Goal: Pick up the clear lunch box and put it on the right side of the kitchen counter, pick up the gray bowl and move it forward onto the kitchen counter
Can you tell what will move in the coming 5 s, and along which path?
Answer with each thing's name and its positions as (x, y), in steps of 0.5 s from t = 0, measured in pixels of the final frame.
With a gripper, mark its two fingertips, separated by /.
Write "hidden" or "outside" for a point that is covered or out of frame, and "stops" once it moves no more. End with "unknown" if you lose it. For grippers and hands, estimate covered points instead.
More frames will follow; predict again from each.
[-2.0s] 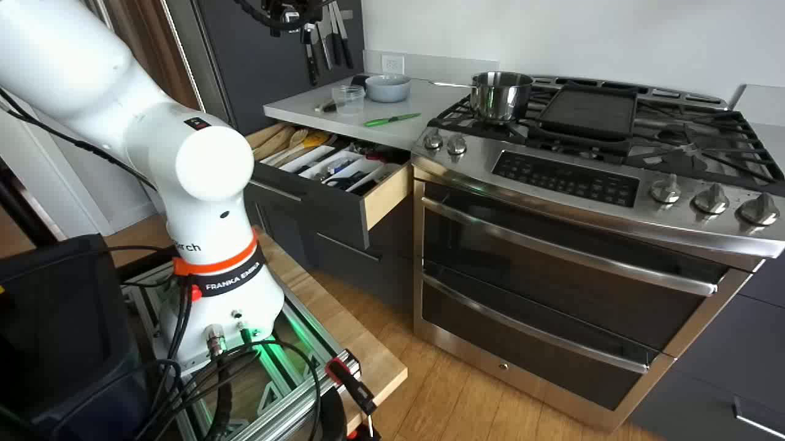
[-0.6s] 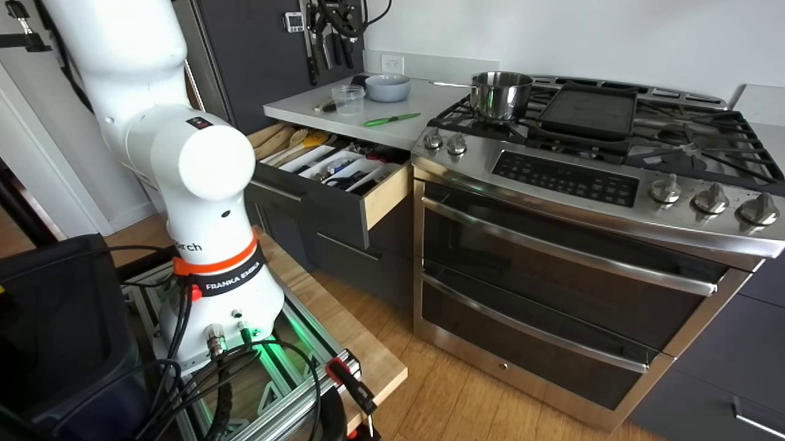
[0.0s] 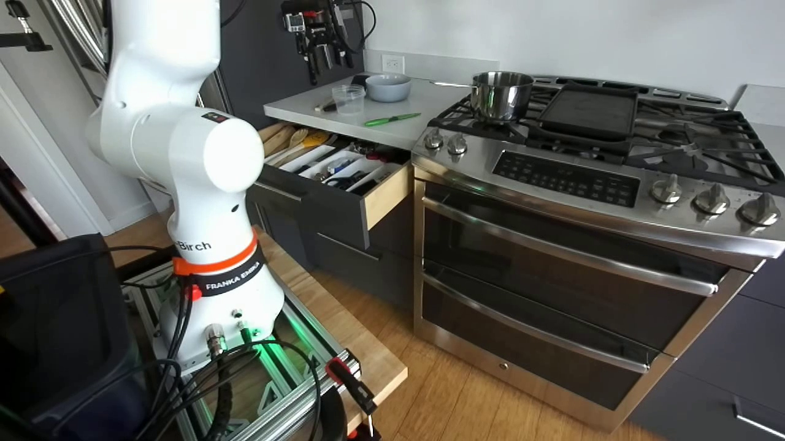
clear plastic lunch box: (348, 100) (348, 100) (348, 100) (348, 100) (348, 100) (349, 99) (351, 96) (352, 92) (357, 80) (363, 61) (388, 61)
gripper: (342, 66)/(316, 70) (345, 64)/(318, 68) (350, 76)/(325, 79) (352, 87)/(327, 90) (350, 94)/(327, 96) (348, 98)/(331, 99) (344, 101)/(336, 102) (342, 97)/(340, 98) (338, 81)/(335, 81) (350, 62)/(348, 63) (395, 62)/(392, 63)

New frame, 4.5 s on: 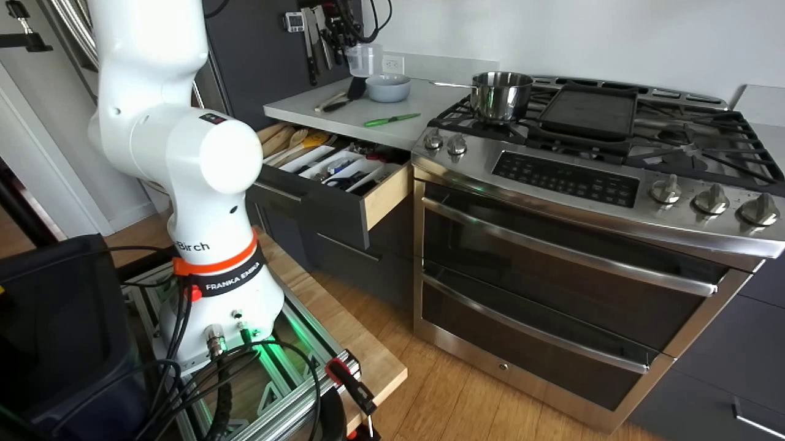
clear plastic lunch box: (363, 60) (390, 61) (416, 63) (432, 71) (438, 82) (431, 92) stops
gripper: (352, 62)/(350, 62) (398, 62)/(395, 62) (402, 62)/(400, 63) (418, 69)/(416, 69) (427, 82)/(424, 83) (420, 94)/(418, 94) (427, 95)/(416, 97) (421, 67)/(397, 72) (401, 57)/(377, 60) (398, 57)/(374, 60) (404, 60)/(380, 62)

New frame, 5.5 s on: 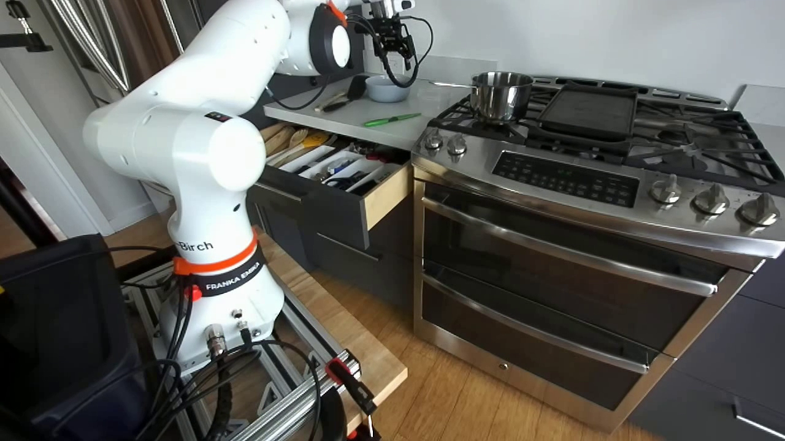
gray bowl: (388, 87) (388, 87) (387, 87) (383, 88) (383, 88) (378, 87) (371, 88) (367, 91) (366, 93) stops
gripper: (409, 69)/(389, 69) (412, 82)/(394, 80) (409, 93)/(398, 90) (403, 92)/(401, 92) (403, 89)/(402, 88) (402, 86)/(400, 86) (397, 86)/(395, 86) (393, 88)/(391, 88) (393, 90)/(392, 90) (394, 92)/(390, 92) (398, 93)/(386, 94)

